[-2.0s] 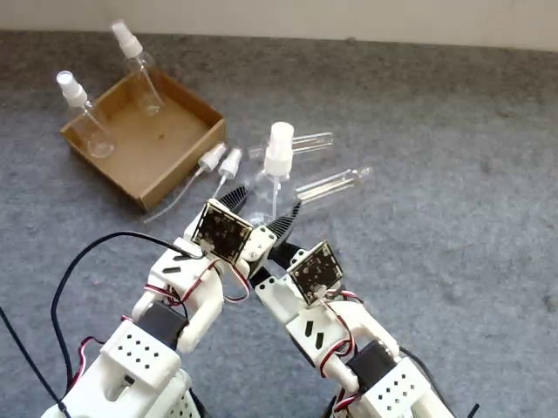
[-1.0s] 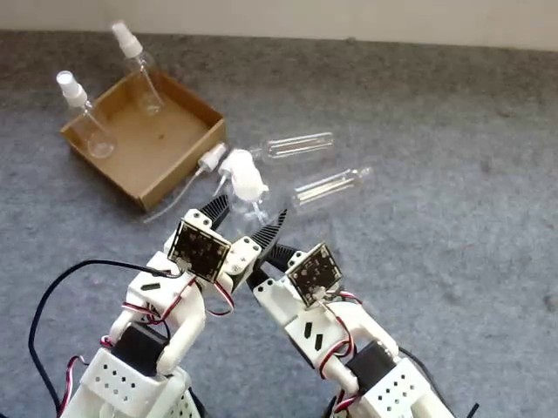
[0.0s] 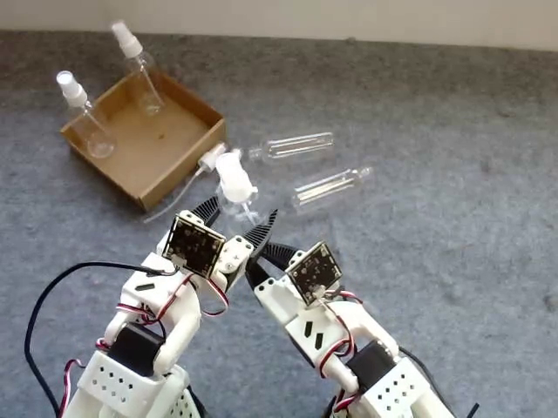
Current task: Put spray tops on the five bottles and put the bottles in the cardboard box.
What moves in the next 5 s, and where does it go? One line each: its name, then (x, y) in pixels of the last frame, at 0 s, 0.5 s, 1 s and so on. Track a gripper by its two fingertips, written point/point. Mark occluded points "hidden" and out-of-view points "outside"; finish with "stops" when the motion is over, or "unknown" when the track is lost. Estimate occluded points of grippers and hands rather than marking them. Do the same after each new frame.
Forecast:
clear bottle with white spray top: (239, 193) (182, 166) (170, 114) (179, 88) (184, 87) (180, 89) (182, 95) (184, 97) (182, 100) stops
left gripper: (217, 195)/(277, 208) (160, 173)/(223, 171) (152, 130)/(205, 131) (163, 103)/(209, 105) (168, 97)/(210, 97) (164, 95)/(204, 94) (165, 103)/(207, 103) (164, 104)/(211, 106) (163, 107)/(213, 112) (160, 118)/(210, 121) (157, 142)/(208, 148)
right gripper: (243, 244)/(248, 241) (246, 242)/(251, 238) (248, 244)/(252, 241) (248, 245)/(253, 242) (248, 245)/(253, 242) (248, 245)/(253, 242) (248, 245)/(253, 242) (248, 245)/(253, 242) (249, 247)/(254, 243) (260, 241)/(264, 238) (272, 234)/(276, 231)

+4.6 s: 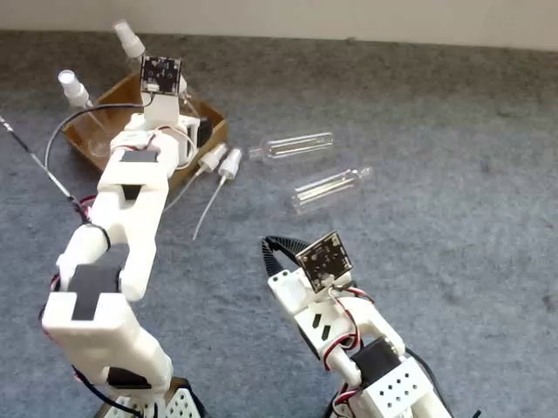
clear plastic bottle: (294, 145) (294, 145) (294, 145) (294, 145) (294, 145) (294, 145) (297, 145) (300, 145) (312, 144) stops
white spray top with tube: (195, 178) (195, 178) (195, 178) hidden hidden hidden hidden hidden hidden (223, 193) hidden
white spray top with tube: (220, 185) (220, 185) (220, 185) (220, 185) (220, 185) (223, 186) (239, 189) (254, 192) (274, 188) (270, 192) (270, 192)
left gripper: (160, 120)/(209, 123) (157, 147)/(208, 155) (167, 162)/(215, 175) (190, 161)/(229, 178) (195, 161)/(228, 176) (201, 157)/(234, 171) (209, 161)/(242, 175) (218, 164)/(249, 178) (237, 165)/(265, 179) (234, 163)/(268, 181) (258, 165)/(314, 201)
right gripper: (262, 239)/(267, 236) (274, 233)/(279, 230) (302, 223)/(307, 221) (344, 211)/(350, 210) (344, 217)/(350, 215) (344, 217)/(350, 215) (344, 217)/(350, 216) (344, 217)/(350, 216) (344, 217)/(350, 216) (356, 215)/(361, 214) (404, 207)/(409, 207)

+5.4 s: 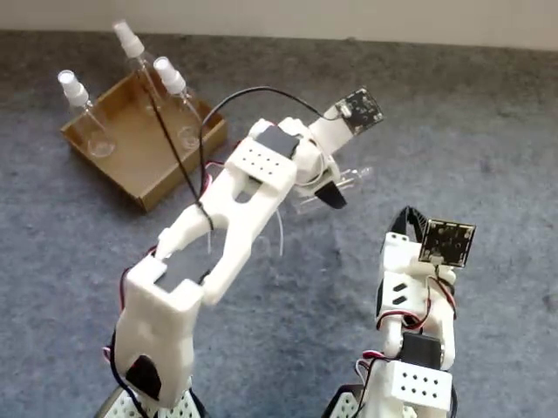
left gripper: (287, 161)/(344, 207) (295, 172)/(330, 235) (294, 159)/(315, 193) (294, 144)/(307, 163) (285, 151)/(297, 170) (271, 166)/(283, 185) (258, 175)/(270, 194) (245, 184)/(258, 203) (269, 172)/(296, 209) (297, 160)/(336, 215) (299, 163)/(333, 214)
right gripper: (405, 207)/(411, 207) (405, 207)/(411, 207) (405, 207)/(411, 207) (405, 207)/(411, 207) (405, 207)/(411, 207) (415, 210)/(421, 210) (432, 214)/(438, 215) (448, 219)/(454, 219) (458, 224)/(464, 225) (464, 229)/(470, 229) (464, 230)/(470, 230)

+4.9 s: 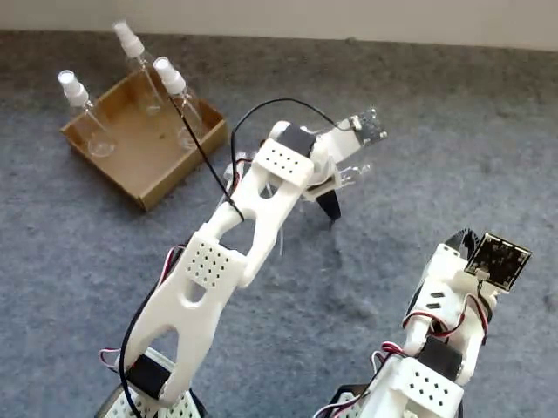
clear plastic bottle: (308, 139) (299, 130) (301, 132) (303, 134) (304, 136) hidden hidden hidden hidden (304, 136) (304, 136)
clear plastic bottle: (330, 186) hidden hidden hidden (328, 169) (331, 163) (335, 157) (339, 148) (322, 164) (268, 202) (236, 243)
left gripper: (299, 165)/(337, 220) (300, 155)/(319, 188) (300, 158)/(324, 202) (300, 161)/(329, 216) (300, 161)/(330, 220) (301, 158)/(326, 207) (301, 154)/(322, 194) (301, 145)/(320, 182) (283, 160)/(304, 200) (231, 204)/(253, 241) (200, 253)/(223, 285)
right gripper: (464, 229)/(470, 229) (462, 232)/(468, 233) (462, 232)/(468, 233) (462, 232)/(468, 233) (462, 232)/(468, 233) (462, 232)/(468, 233) (462, 232)/(468, 233) (458, 230)/(464, 231) (455, 229)/(461, 229) (450, 228)/(456, 228) (435, 227)/(440, 227)

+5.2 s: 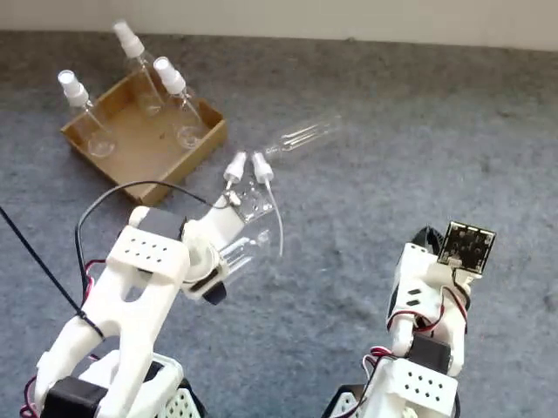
clear plastic bottle: (230, 259) (205, 264) (208, 281) (209, 294) (207, 301) (207, 303) (207, 303) (207, 302) (206, 299) (206, 272) (210, 218)
left gripper: (194, 273)/(217, 304) (176, 280)/(200, 308) (175, 288)/(194, 321) (178, 288)/(198, 331) (185, 281)/(212, 338) (190, 278)/(213, 337) (191, 278)/(212, 336) (191, 279)/(214, 336) (191, 280)/(215, 331) (193, 262)/(216, 301) (187, 201)/(238, 240)

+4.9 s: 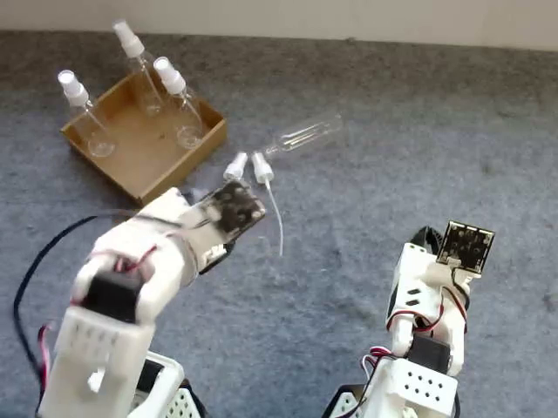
clear plastic bottle: (207, 218) (226, 221) (205, 216) (176, 208) (169, 209) (164, 209) (163, 206) (170, 208) (198, 215) (221, 223) (248, 238)
white spray top with tube: (270, 192) (270, 192) (270, 192) (270, 192) (270, 192) (270, 192) hidden hidden (304, 122) (342, 73) (417, 96)
left gripper: (184, 199)/(234, 241) (199, 210)/(255, 237) (184, 207)/(243, 220) (154, 203)/(216, 207) (145, 206)/(206, 207) (139, 207)/(201, 206) (139, 205)/(201, 204) (148, 205)/(209, 205) (177, 208)/(236, 215) (201, 215)/(258, 229) (226, 226)/(281, 249)
right gripper: (425, 227)/(430, 227) (420, 234)/(425, 234) (387, 254)/(395, 253) (357, 223)/(371, 219) (300, 191)/(322, 184) (262, 174)/(288, 165) (253, 179)/(277, 169) (257, 173)/(274, 167) (280, 110)/(299, 104) (322, 45)/(357, 39) (397, 63)/(445, 59)

